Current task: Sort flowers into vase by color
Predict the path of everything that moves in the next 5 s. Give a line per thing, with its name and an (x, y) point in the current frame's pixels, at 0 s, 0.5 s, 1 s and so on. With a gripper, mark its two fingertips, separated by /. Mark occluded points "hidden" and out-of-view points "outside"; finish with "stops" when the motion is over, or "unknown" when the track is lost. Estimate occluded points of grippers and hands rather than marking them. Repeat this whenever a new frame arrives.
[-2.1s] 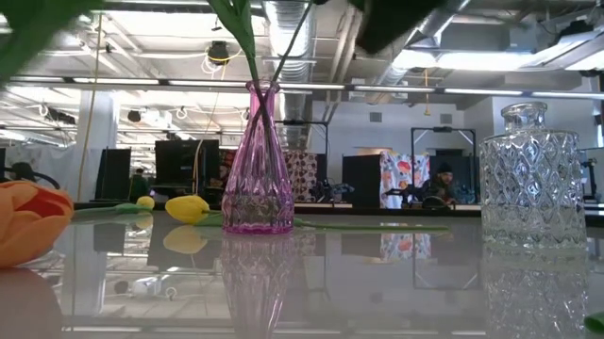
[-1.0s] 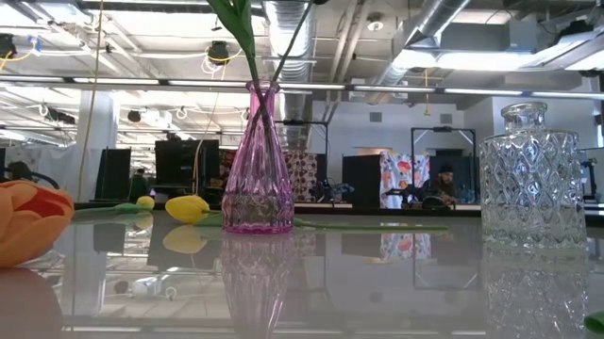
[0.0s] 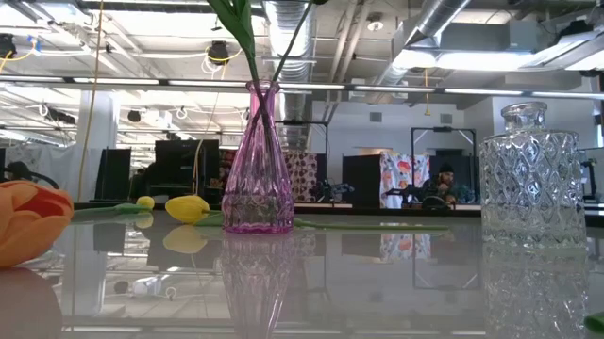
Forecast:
flower with leafy green stem: hidden hidden hidden (274, 24) (283, 32) (281, 39) (276, 45) (271, 51) (270, 56) (270, 61) (270, 64)
robot's right gripper: outside outside (342, 13)/(332, 46) (354, 39)/(345, 64) (362, 33)/(351, 59) (365, 31)/(353, 57) (365, 30)/(353, 56) (377, 10)/(361, 42) outside/(368, 34) outside outside

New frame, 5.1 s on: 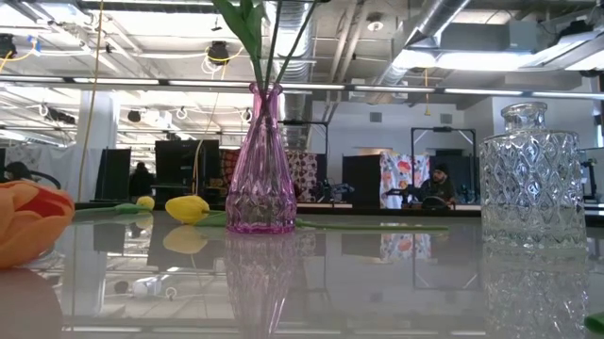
clear patterned glass vase: (532, 182) (532, 182) (532, 182) (532, 182) (529, 182) (519, 182) stops
flower with leafy green stem: (270, 64) (266, 70) (263, 75) stops
red-orange flower: hidden hidden hidden hidden hidden hidden (583, 85) (523, 64) (448, 39) (441, 28) (478, 26)
robot's right gripper: outside outside outside outside outside outside outside (502, 12)/(500, 11) outside outside outside

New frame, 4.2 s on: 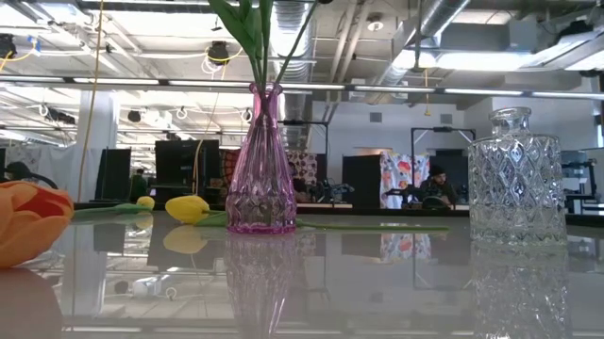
red-orange flower: (418, 28) (456, 27) (494, 26) (492, 37) (483, 47) (482, 54) (477, 63) (475, 68) stops
robot's right gripper: outside outside outside (467, 1)/(466, 1) (472, 24)/(471, 24) (470, 40)/(467, 37) (476, 35)/(467, 21) outside (553, 49)/(549, 53) (517, 74)/(517, 74) (554, 55)/(554, 55)

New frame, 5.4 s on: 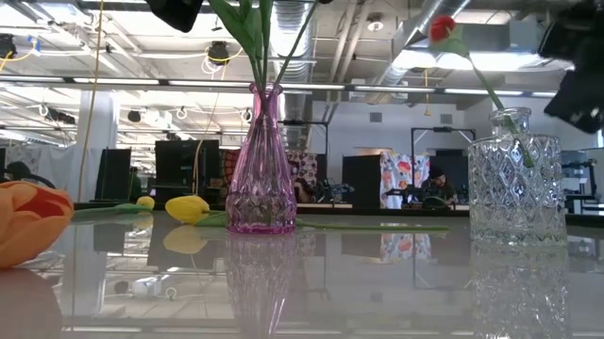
red-orange flower: (475, 71) (475, 71) (475, 71) (486, 73) (498, 79) (498, 87) stops
orange tulip: (30, 222) (30, 222) (30, 222) (30, 222) (30, 222) (30, 222) (30, 222) (30, 222) (39, 223) (38, 111) hidden
robot's left gripper: outside outside outside outside outside outside (50, 85)/(28, 69) outside outside outside outside
robot's right gripper: (548, 110)/(547, 112) (485, 143)/(485, 143) (424, 97)/(424, 97) (424, 27)/(424, 28) outside (430, 72)/(430, 72) (450, 98)/(450, 98) (451, 90)/(451, 90) (451, 89)/(451, 89) (452, 82)/(452, 83) (458, 73)/(458, 74)

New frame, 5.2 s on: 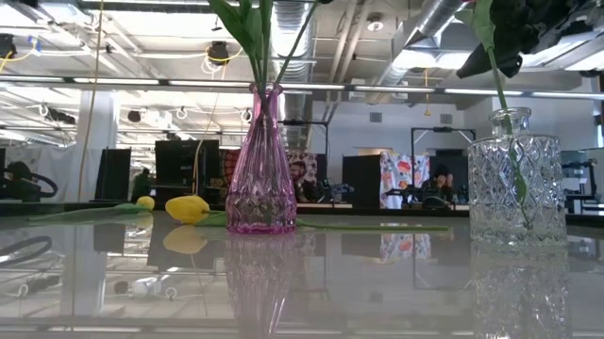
orange tulip: hidden (499, 33) (507, 43) (512, 55) (516, 68) (522, 86) (522, 92) stops
robot's left gripper: outside outside outside outside outside outside outside (73, 5)/outside (106, 106)/(109, 108) (104, 183)/(116, 183) (107, 207)/(119, 209)
robot's right gripper: (457, 76)/(457, 76) (464, 82)/(464, 82) (466, 86)/(466, 87) stops

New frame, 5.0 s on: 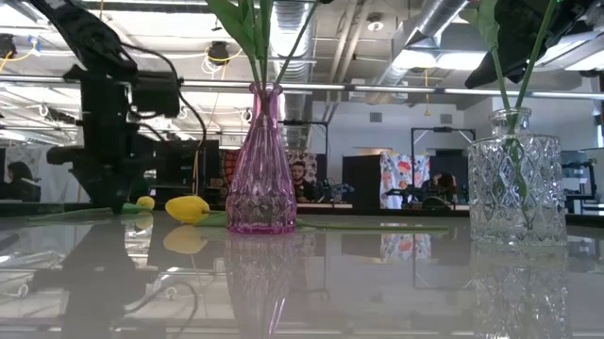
yellow tulip: (106, 210) (115, 211) (214, 99) hidden hidden hidden hidden (399, 18) (393, 24) hidden hidden
robot's left gripper: (104, 209)/(117, 211) (117, 213)/(119, 213) (217, 120)/(217, 120) outside outside outside outside outside outside outside (273, 43)/(277, 37)
robot's right gripper: (466, 86)/(466, 87) (466, 86)/(466, 87) (468, 84)/(468, 84) (462, 71)/(462, 72) outside outside outside outside outside outside outside

